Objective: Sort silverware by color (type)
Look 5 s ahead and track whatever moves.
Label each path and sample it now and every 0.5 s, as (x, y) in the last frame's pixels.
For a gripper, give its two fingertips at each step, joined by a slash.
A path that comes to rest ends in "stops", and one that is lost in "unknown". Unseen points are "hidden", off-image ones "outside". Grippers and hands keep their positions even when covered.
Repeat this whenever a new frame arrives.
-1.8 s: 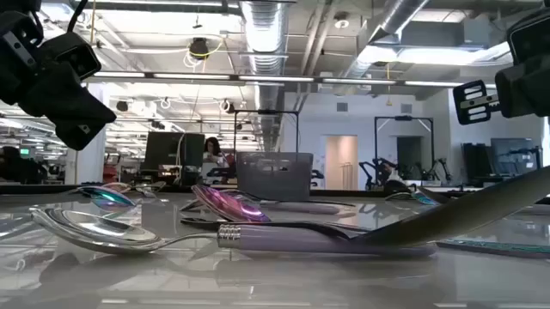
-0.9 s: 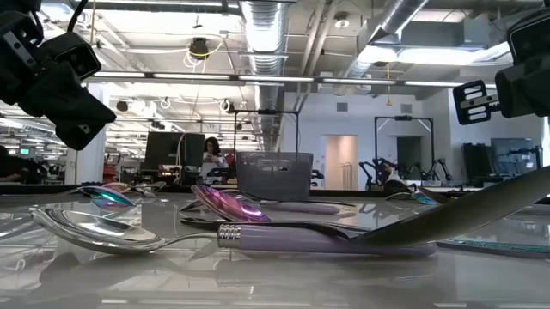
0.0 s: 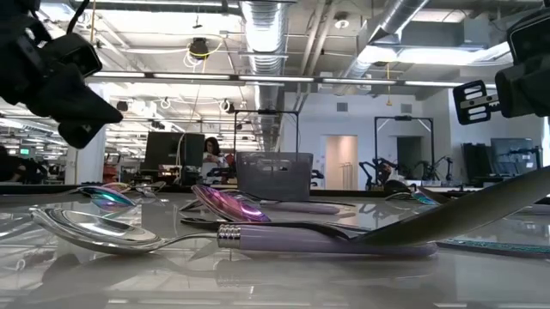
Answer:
robot's left gripper: (120, 117)/(120, 117) (134, 73)/(134, 73) (164, 60)/(164, 60) (185, 70)/(182, 69) (189, 60)/(186, 57) (189, 69)/(184, 67) stops
robot's right gripper: (527, 83)/(518, 86) (512, 32)/(504, 34) (416, 28)/(414, 29) (403, 77)/(400, 82) (497, 120)/(486, 126) (532, 173)/(515, 172) outside/(534, 201) outside (548, 212)/(545, 211) (502, 158)/(498, 159) (459, 59)/(458, 68)

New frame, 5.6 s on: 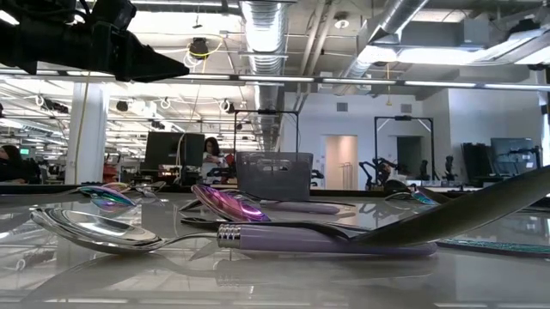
robot's left gripper: (189, 69)/(185, 66) (189, 67)/(185, 59) (189, 66)/(186, 56) (189, 72)/(185, 63) (188, 73)/(185, 63) (186, 83)/(187, 67) (185, 90)/(185, 73) (187, 84)/(181, 75) (182, 100)/(178, 89) (178, 109)/(182, 98) (178, 109)/(181, 100)
robot's right gripper: outside outside outside outside outside (472, 65)/(452, 81) (366, 61)/(353, 71) (286, 36)/(288, 45) (266, 67)/(270, 76) (269, 107)/(270, 109) (251, 134)/(248, 136)

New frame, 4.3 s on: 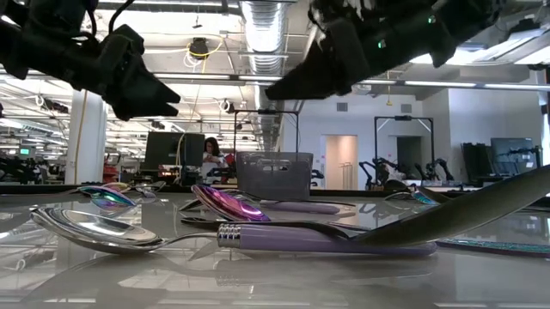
plain silver spoon: (254, 204) (254, 204) (254, 204) (252, 204) (253, 157) (271, 96) (273, 100) (270, 129) hidden hidden hidden
robot's left gripper: (178, 110)/(180, 99) (177, 109)/(182, 99) (179, 108)/(180, 99) (178, 112)/(178, 104) (179, 112)/(179, 103) (178, 113)/(178, 105) (178, 113)/(178, 105) (177, 116)/(176, 108) stops
robot's right gripper: (266, 97)/(268, 100) (260, 123)/(259, 125) (259, 161)/(254, 160) (244, 215)/(240, 208) (245, 176)/(245, 175) (262, 71)/(262, 71) (257, 92)/(258, 93) (264, 127)/(265, 128) (266, 137)/(269, 139) (267, 138)/(271, 142) (276, 105)/(279, 109)

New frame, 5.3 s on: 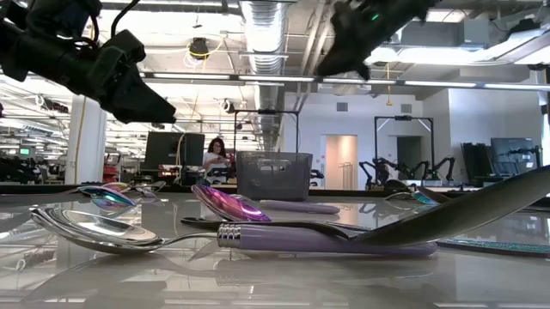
iridescent purple spoon: (122, 187) (122, 187) (122, 187) (122, 187) (122, 187) (122, 187) (122, 187) (112, 187) (122, 161) (143, 124) (94, 55)
robot's left gripper: (176, 118)/(176, 110) (183, 101)/(184, 88) (182, 102)/(184, 90) (141, 119)/(144, 116) (122, 158)/(134, 158) (132, 181)/(145, 181) (130, 192)/(140, 193) (134, 192)/(135, 192) (144, 165)/(144, 165) (178, 131)/(179, 130) (170, 50)/(170, 48)
robot's right gripper: (317, 70)/(319, 74) (382, 67)/(380, 71) (388, 82)/(385, 86) (372, 98)/(370, 102) (371, 94)/(368, 98) (376, 93)/(373, 96) (376, 93)/(372, 96) (377, 93)/(373, 96) (376, 93)/(372, 96) (378, 94)/(374, 97) (364, 78)/(360, 82)

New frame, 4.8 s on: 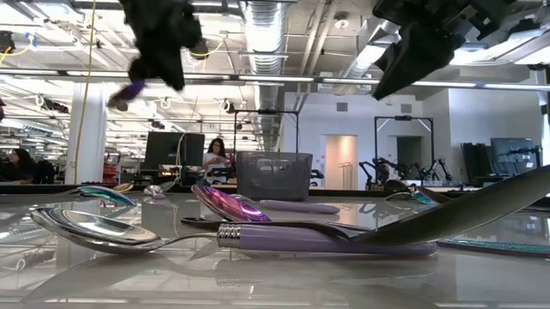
iridescent purple spoon: (140, 89) (26, 3) hidden hidden hidden hidden hidden hidden hidden hidden hidden
robot's left gripper: (184, 91)/(184, 90) outside outside outside outside outside outside outside outside outside outside
robot's right gripper: (378, 94)/(374, 96) (362, 72)/(359, 76) (353, 59)/(349, 64) (352, 60)/(349, 64) (346, 50)/(343, 55) stops

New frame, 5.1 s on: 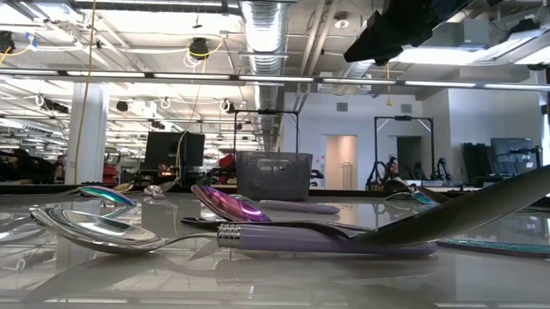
robot's left gripper: outside outside outside outside (51, 39)/(37, 6) (163, 103)/(167, 96) (218, 75)/(216, 60) (218, 41)/(199, 14) (221, 89)/(207, 78) (218, 90)/(204, 79) (222, 91)/(209, 82)
robot's right gripper: (348, 53)/(345, 58) (351, 59)/(348, 63) (351, 59)/(348, 63) (351, 59)/(348, 63) (349, 61)/(345, 64) (337, 78)/(335, 79) (360, 95)/(358, 98) (388, 62)/(383, 68) (290, 81)/(290, 86) (266, 171)/(277, 173) (265, 214)/(281, 208)

